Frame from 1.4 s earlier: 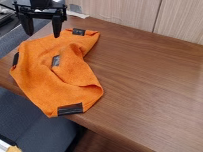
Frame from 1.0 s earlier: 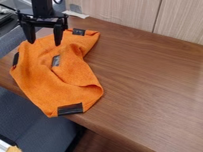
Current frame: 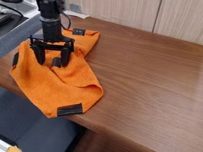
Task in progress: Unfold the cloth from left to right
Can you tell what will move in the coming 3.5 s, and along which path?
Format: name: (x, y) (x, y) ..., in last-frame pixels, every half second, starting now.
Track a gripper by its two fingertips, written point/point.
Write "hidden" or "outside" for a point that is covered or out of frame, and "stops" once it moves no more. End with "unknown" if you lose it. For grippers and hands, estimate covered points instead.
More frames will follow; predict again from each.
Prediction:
orange cloth with black tape: (57, 72) (57, 72) (56, 72) (58, 71) (64, 72) (66, 72) stops
black robot gripper: (42, 64)/(64, 66) (50, 66)/(59, 68) (53, 56)/(58, 59) (71, 42)/(76, 44) (107, 44)/(112, 46) (115, 59)/(122, 60) (114, 61)/(129, 62) (113, 54)/(135, 56)

